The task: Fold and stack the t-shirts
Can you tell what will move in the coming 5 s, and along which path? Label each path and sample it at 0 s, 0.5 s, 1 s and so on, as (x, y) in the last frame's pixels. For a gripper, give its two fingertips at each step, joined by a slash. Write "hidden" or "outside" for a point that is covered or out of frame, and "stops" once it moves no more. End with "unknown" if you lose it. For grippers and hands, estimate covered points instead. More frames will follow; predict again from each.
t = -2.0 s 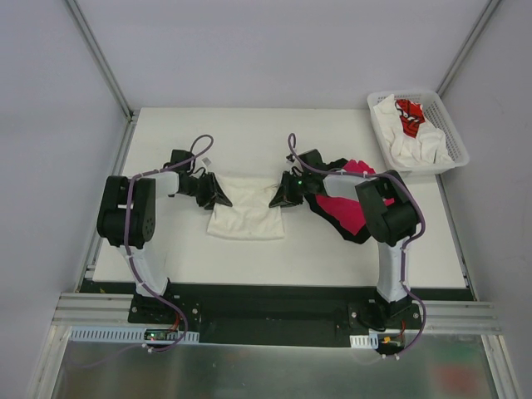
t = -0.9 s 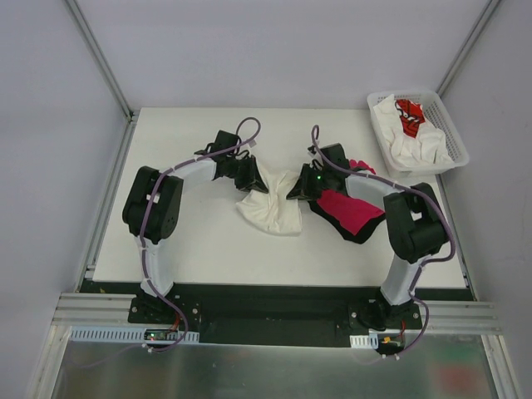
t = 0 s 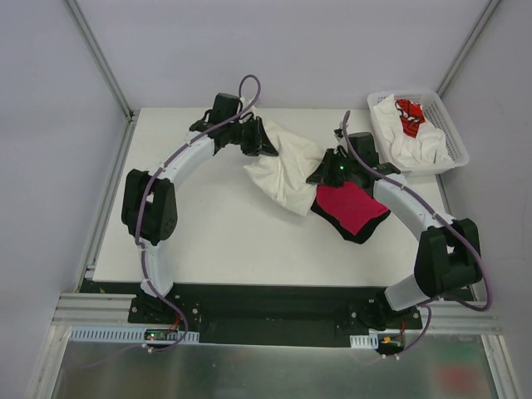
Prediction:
folded white t-shirt: (287, 167) (305, 171) (324, 174) (338, 179) (345, 191) (343, 195) (343, 195) (343, 195) (343, 196) (349, 199) (354, 201)
folded crimson t-shirt: (354, 196) (354, 196) (354, 196) (354, 196) (354, 196) (354, 196) (354, 196) (355, 196) (356, 197) (362, 199) (365, 200)
folded black t-shirt: (350, 201) (350, 201) (350, 201) (350, 201) (350, 201) (350, 201) (350, 201) (350, 201) (351, 201) (356, 203) (360, 204)
robot's left gripper: (277, 153)/(278, 153) (297, 156)/(298, 156) (319, 155)/(320, 155) (325, 158)/(326, 158) (333, 174)/(334, 174) (325, 182)/(335, 180) (314, 184)/(329, 180) (296, 164)/(312, 160) (292, 159)/(308, 156) (284, 159)/(300, 155) (276, 153)/(292, 150)
robot's right gripper: (308, 181)/(308, 181) (322, 182)/(322, 182) (341, 185)/(341, 185) (364, 185)/(364, 185) (364, 199)/(364, 199) (357, 199)/(365, 205) (370, 202)/(378, 208) (375, 195)/(376, 196) (363, 181)/(363, 181) (365, 205)/(365, 205) (374, 205)/(374, 205)

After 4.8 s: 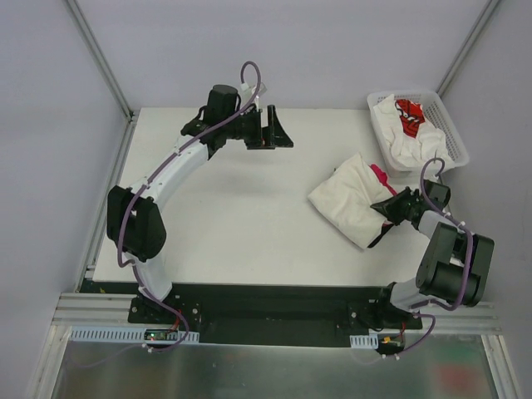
folded white t-shirt: (353, 201) (355, 200) (355, 200) (360, 204) (374, 211) (374, 211) (375, 213) (382, 220) (401, 230) (403, 230) (406, 231)
folded crimson t-shirt: (365, 200) (367, 200) (367, 200) (371, 204) (383, 211) (383, 211) (385, 213) (392, 219) (412, 228) (415, 228) (417, 228)
folded black t-shirt: (360, 204) (361, 204) (361, 204) (366, 208) (378, 214) (378, 214) (380, 216) (388, 222) (408, 231) (411, 231) (413, 231)
robot's left gripper: (278, 146)/(294, 144) (274, 155)/(290, 152) (273, 160)/(289, 158) (262, 156)/(278, 153) (258, 153)/(274, 151) (258, 152)/(274, 151) (255, 153)/(271, 152) (249, 152)/(266, 150) stops
robot's right gripper: (373, 206)/(373, 206) (386, 185)/(386, 185) (343, 178)/(344, 179) (352, 188)/(355, 191) (378, 193)/(380, 198) (369, 178)/(374, 184) (355, 190)/(360, 196) (366, 202)/(370, 209) (393, 210)/(397, 219) (359, 190)/(369, 198) (344, 233)/(361, 242)

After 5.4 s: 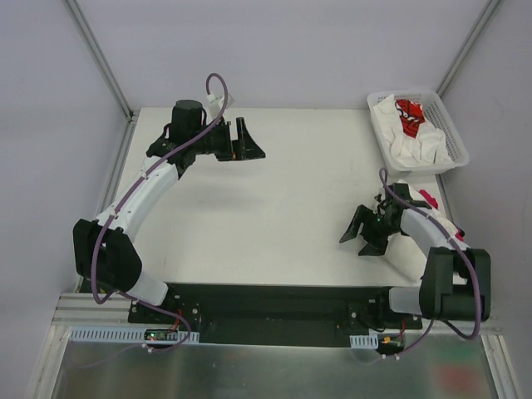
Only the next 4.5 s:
folded white t-shirt: (415, 232) (415, 229) (423, 225) (430, 222) stops
folded crimson t-shirt: (422, 228) (424, 227) (432, 225) (439, 224) stops
folded black t-shirt: (419, 232) (421, 231) (429, 228) (435, 227) stops
robot's left gripper: (249, 155)/(265, 154) (248, 154)/(265, 153) (248, 154)/(264, 154) (247, 156)/(264, 156) (248, 156)/(264, 156) (235, 158)/(257, 160) (191, 149)/(223, 152) (199, 168)/(229, 175) stops
robot's right gripper: (341, 241)/(358, 253) (343, 224)/(356, 239) (367, 210)/(378, 227) (383, 197)/(394, 215) (395, 186)/(407, 203) (343, 175)/(361, 181) (338, 179)/(366, 178) (346, 178)/(375, 176) stops

